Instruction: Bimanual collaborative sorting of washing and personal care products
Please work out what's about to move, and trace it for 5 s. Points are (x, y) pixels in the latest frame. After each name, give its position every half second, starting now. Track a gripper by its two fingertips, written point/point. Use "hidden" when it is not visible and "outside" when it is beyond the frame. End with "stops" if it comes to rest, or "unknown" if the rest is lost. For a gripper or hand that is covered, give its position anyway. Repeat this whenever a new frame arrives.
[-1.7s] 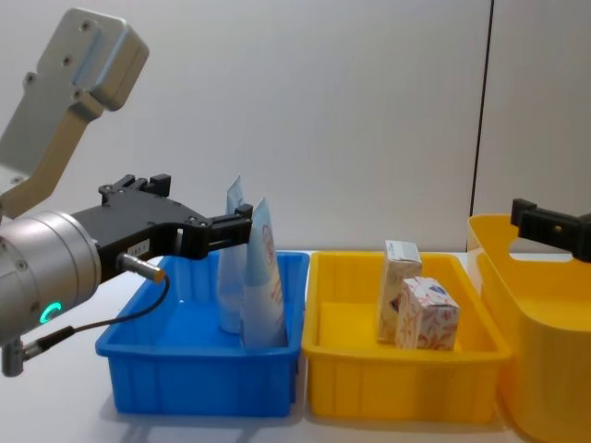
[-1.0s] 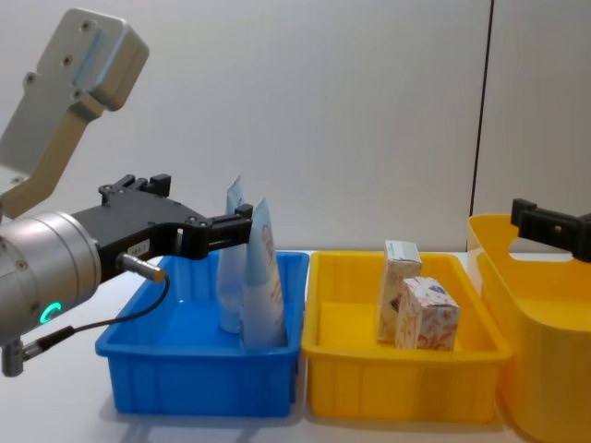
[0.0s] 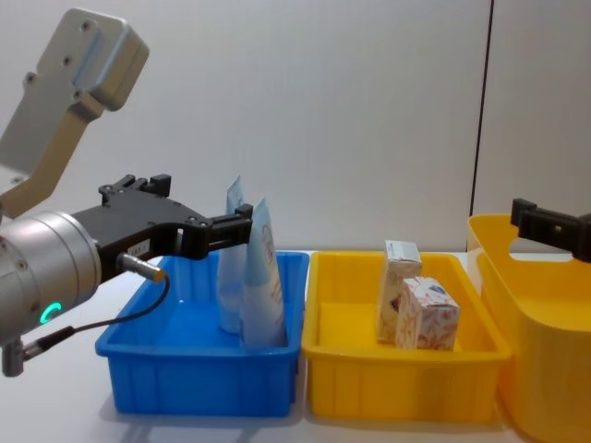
light blue and white tube with red logo: (263, 277) (263, 277) (263, 277) (263, 277) (263, 277) (263, 277) (264, 275) (264, 272) (262, 227) (259, 181) (295, 156)
left gripper: (163, 185)/(246, 221) (169, 208)/(250, 238) (181, 229)/(259, 253) (201, 245)/(274, 264) (219, 257)/(286, 272) (232, 266)/(292, 276) (246, 269)/(289, 276) (261, 269)/(281, 273) (258, 217)/(278, 222) (255, 165)/(276, 170) (289, 141)/(312, 144)

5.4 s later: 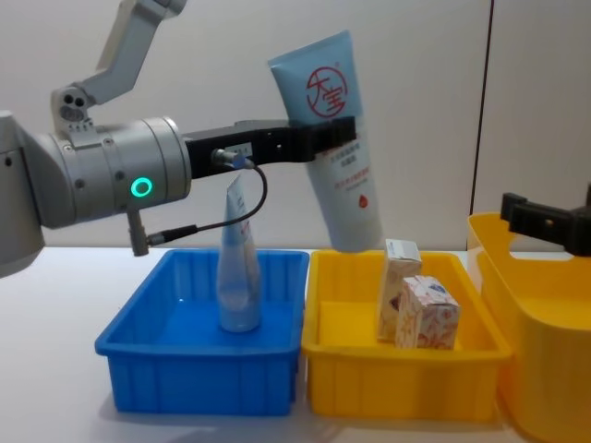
light blue and white tube with red logo: (332, 141) (350, 132) (355, 129) (356, 128) (356, 128) (356, 128) (356, 129) (356, 133) (356, 135) (386, 122) (446, 96)
left gripper: (325, 127)/(350, 129) (343, 119)/(368, 120) (348, 116)/(374, 116) (350, 115)/(376, 115) (350, 115)/(376, 115) (350, 115)/(376, 115) (350, 115)/(376, 115) (350, 115)/(376, 115) (348, 114)/(379, 115) (339, 113)/(390, 115) (333, 112)/(396, 115)
right gripper: (507, 209)/(589, 191) (454, 197)/(536, 176) (421, 207)/(497, 164) (393, 209)/(466, 156) (366, 208)/(437, 155) (343, 210)/(412, 159) (320, 217)/(388, 167) (315, 216)/(382, 172) (317, 214)/(365, 186) (360, 190)/(405, 166) (427, 157)/(471, 137)

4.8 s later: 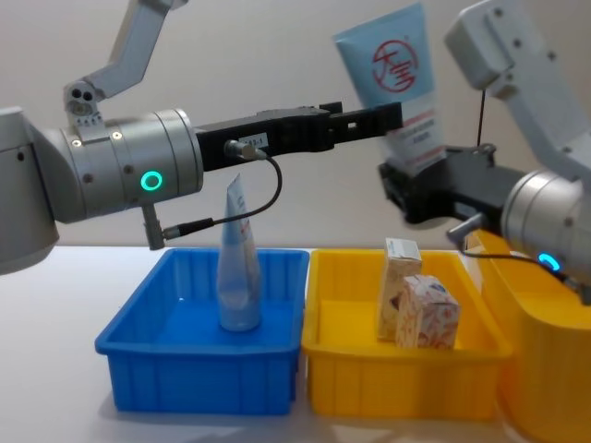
light blue and white tube with red logo: (404, 114) (508, 68) (585, 72) (587, 117) (589, 162) (585, 212) (571, 267) (567, 304) (567, 313) stops
left gripper: (333, 112)/(396, 115) (333, 112)/(396, 115) (333, 112)/(396, 115) (333, 112)/(396, 115) (333, 112)/(396, 115) (333, 112)/(396, 115) (333, 112)/(396, 115) (333, 112)/(396, 115) (333, 112)/(396, 115) (311, 135)/(376, 145) (271, 164)/(340, 184)
right gripper: (386, 176)/(428, 155) (488, 129)/(534, 111) (568, 132)/(589, 118) (577, 172)/(589, 158) (586, 212)/(589, 198) (586, 237)/(589, 222) (574, 238)/(589, 223) (567, 229)/(589, 213) (558, 180)/(589, 163) (549, 103)/(589, 87) (537, 130)/(589, 112)

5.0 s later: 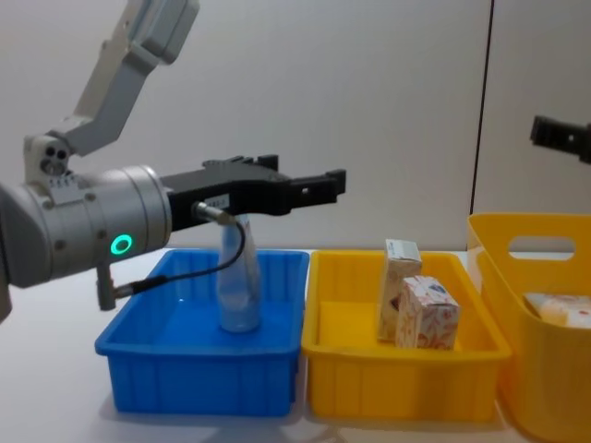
left gripper: (271, 164)/(340, 184) (225, 179)/(299, 207) (178, 186)/(259, 221) (163, 185)/(246, 221) stops
right gripper: (537, 130)/(589, 112) (522, 179)/(589, 158) (517, 214)/(589, 192) (514, 213)/(589, 192) (469, 210)/(556, 197) (426, 246)/(511, 233) (410, 271)/(498, 256) (395, 296)/(486, 279) (390, 298)/(479, 280) (389, 299)/(478, 280) (392, 278)/(482, 263)

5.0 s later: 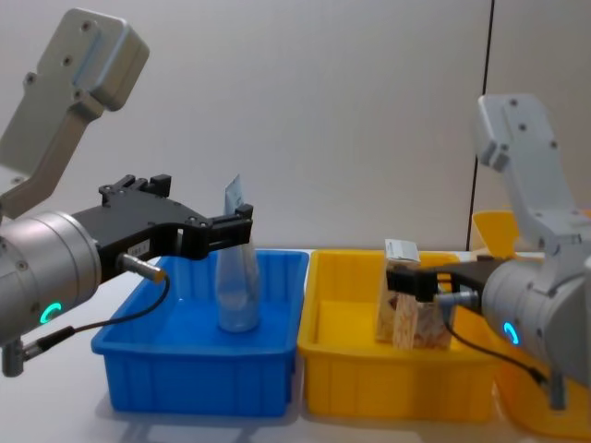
white box with orange floral pattern: (424, 317) (424, 317) (424, 317) (424, 317) (424, 317) (424, 317) (421, 313) (414, 291) (426, 226) (492, 133) (569, 140)
right gripper: (392, 278)/(482, 263) (396, 224)/(489, 212) (390, 240)/(482, 228) (378, 264)/(467, 250) (375, 291)/(461, 275) (375, 316)/(458, 299) (381, 318)/(448, 302) (389, 284)/(440, 271) (411, 211)/(454, 201) (481, 115)/(523, 107) (564, 115)/(589, 108)

